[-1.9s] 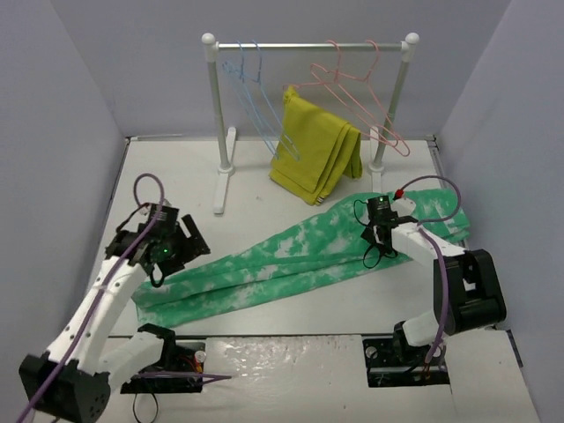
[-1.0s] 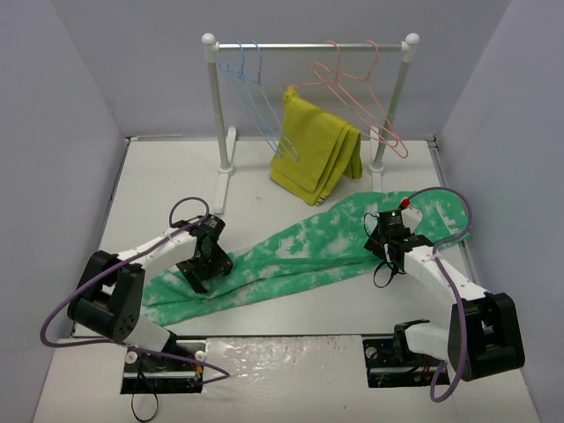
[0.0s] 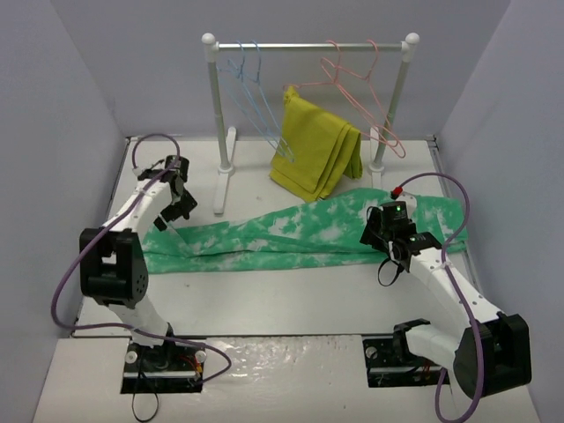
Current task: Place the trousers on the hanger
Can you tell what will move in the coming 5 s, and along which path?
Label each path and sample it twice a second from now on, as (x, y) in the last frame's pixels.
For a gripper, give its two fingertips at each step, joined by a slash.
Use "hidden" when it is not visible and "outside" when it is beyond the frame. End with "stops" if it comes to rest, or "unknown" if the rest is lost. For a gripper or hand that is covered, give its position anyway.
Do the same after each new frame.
green tie-dye trousers: (323, 233) (323, 233) (323, 233) (319, 233) (319, 234) (321, 234) (321, 234) (321, 234) (321, 234) (307, 227) (316, 233)
robot's left gripper: (165, 227)/(182, 214) (168, 229)/(173, 225) (167, 240)/(175, 234) (170, 235)/(170, 235) (162, 204)/(162, 204) (146, 265)/(153, 253) (135, 261)/(145, 240) (142, 272)/(151, 254) (145, 261)/(145, 261) (133, 173)/(133, 173) (156, 250)/(156, 250)

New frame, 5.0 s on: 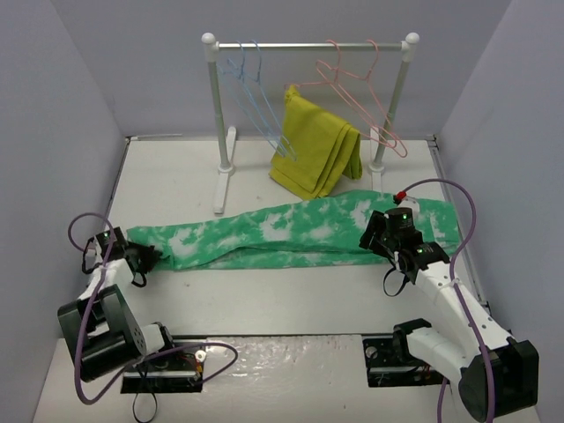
green tie-dye trousers: (316, 233) (316, 233) (316, 233) (316, 233) (314, 233) (305, 237) stops
robot's left gripper: (159, 253)/(159, 253) (136, 228)/(136, 228) (134, 270)/(139, 260) (161, 265)/(168, 256) (146, 268)/(151, 259) (138, 249)/(143, 240) (212, 225)/(222, 222) (232, 253)/(242, 251) (222, 261)/(232, 259) (192, 241)/(202, 236) (177, 249)/(194, 240)
robot's right gripper: (362, 239)/(377, 245) (362, 241)/(377, 247) (363, 241)/(379, 247) (366, 235)/(382, 242) (363, 245)/(377, 252) (352, 258)/(370, 266) (340, 239)/(358, 244) (331, 255)/(349, 257) (332, 252)/(350, 254) (290, 247)/(305, 240) (263, 262)/(272, 252)

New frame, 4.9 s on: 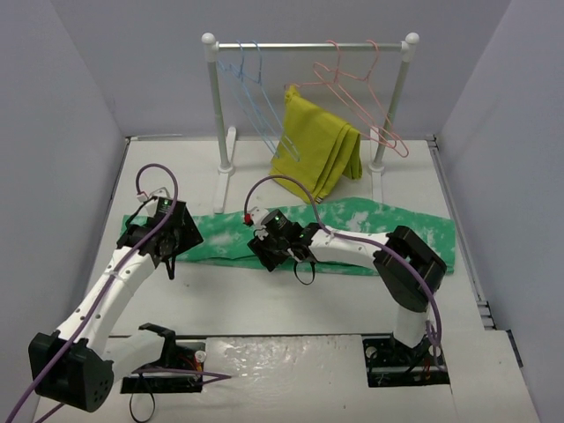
green tie-dye trousers: (304, 237) (304, 237) (308, 240) (310, 242) (305, 246) (291, 256) (282, 259) (282, 258) (289, 253) stops
robot's left gripper: (177, 249)/(194, 240) (168, 252)/(188, 243) (169, 252)/(188, 243) (176, 252)/(192, 242) (162, 260)/(174, 246) (137, 265)/(147, 249) (172, 237)/(190, 227) (183, 273)/(198, 261) (186, 262)/(202, 250) (179, 242)/(197, 233) (185, 250)/(203, 243)
robot's right gripper: (263, 262)/(272, 252) (266, 257)/(266, 257) (272, 267)/(272, 266) (298, 234)/(313, 230) (311, 257)/(327, 257) (279, 272)/(297, 269) (317, 252)/(341, 255) (371, 241)/(390, 259) (398, 224)/(417, 243) (438, 249)/(453, 277) (427, 263)/(441, 290)

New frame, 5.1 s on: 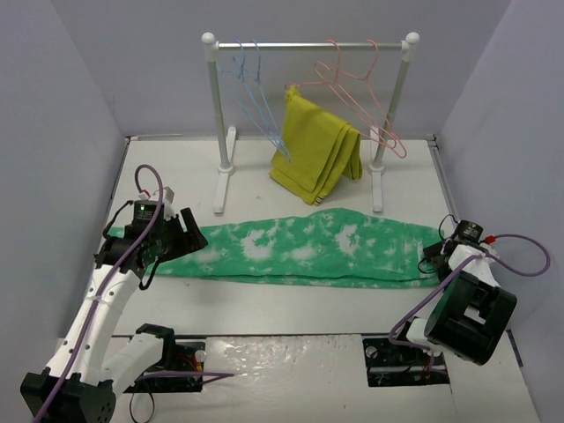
green tie-dye trousers: (293, 251) (293, 251) (323, 256) (318, 255) (288, 256) (246, 252) (230, 251) (260, 243) (286, 246) (296, 245) (280, 247)
robot's left gripper: (185, 250)/(204, 243) (186, 252)/(205, 245) (186, 250)/(205, 243) (189, 231)/(207, 223) (176, 218)/(196, 210) (136, 208)/(160, 198) (157, 241)/(178, 230) (235, 240)/(251, 233) (294, 235)/(309, 229) (331, 236)/(346, 231) (237, 199)/(255, 190)
robot's right gripper: (427, 262)/(441, 289) (431, 268)/(432, 269) (487, 218)/(488, 220) (414, 189)/(416, 190) (306, 194)/(308, 194) (241, 174)/(244, 174) (237, 177)/(239, 177) (341, 163)/(343, 164) (373, 159)/(376, 159) (409, 140)/(412, 140) (321, 127)/(323, 127)

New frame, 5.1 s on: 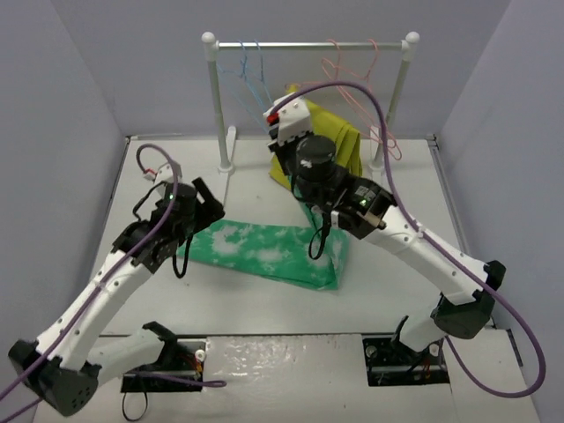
green tie-dye trousers: (276, 248) (258, 247) (256, 249) (256, 249) (256, 249) (256, 249) (246, 243) (229, 233) (231, 234) (238, 237) (247, 239)
robot's left gripper: (200, 216)/(219, 206) (147, 251)/(168, 239) (158, 248)/(180, 238) (162, 248)/(182, 235) (171, 271)/(189, 258) (177, 265)/(190, 254) (179, 243)/(180, 242) (172, 207)/(173, 207) (169, 215)/(170, 214) (169, 220)/(170, 220) (182, 226)/(183, 226)
robot's right gripper: (282, 135)/(284, 134) (206, 205)/(218, 195) (230, 209)/(259, 192) (308, 224)/(339, 219) (315, 228)/(345, 224) (316, 230)/(346, 226) (316, 230)/(346, 225) (316, 230)/(346, 227) (295, 244)/(321, 247) (311, 256)/(311, 256) (332, 244)/(332, 244)

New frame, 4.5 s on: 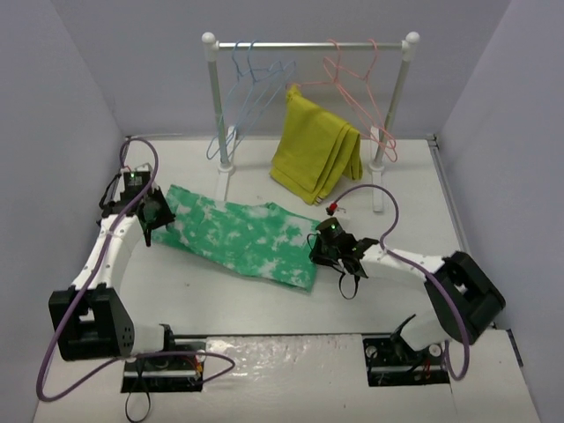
green tie-dye trousers: (238, 237) (247, 239) (253, 241) (245, 241) (246, 242) (248, 243) (248, 242) (248, 244) (252, 246) stops
robot's left gripper: (169, 221)/(170, 220) (182, 226)/(183, 226) (177, 250)/(178, 249) (141, 220)/(155, 212) (174, 244)/(181, 240) (172, 255)/(177, 250) (167, 239)/(177, 232) (167, 241)/(177, 235) (172, 244)/(182, 238) (171, 160)/(190, 155) (195, 115)/(221, 116)
robot's right gripper: (311, 256)/(311, 256) (332, 244)/(332, 244) (332, 247)/(345, 248) (316, 220)/(329, 219) (309, 261)/(311, 261) (334, 245)/(337, 246) (311, 232)/(312, 232) (314, 229)/(316, 229) (312, 273)/(314, 273) (323, 226)/(333, 226) (328, 235)/(340, 234)

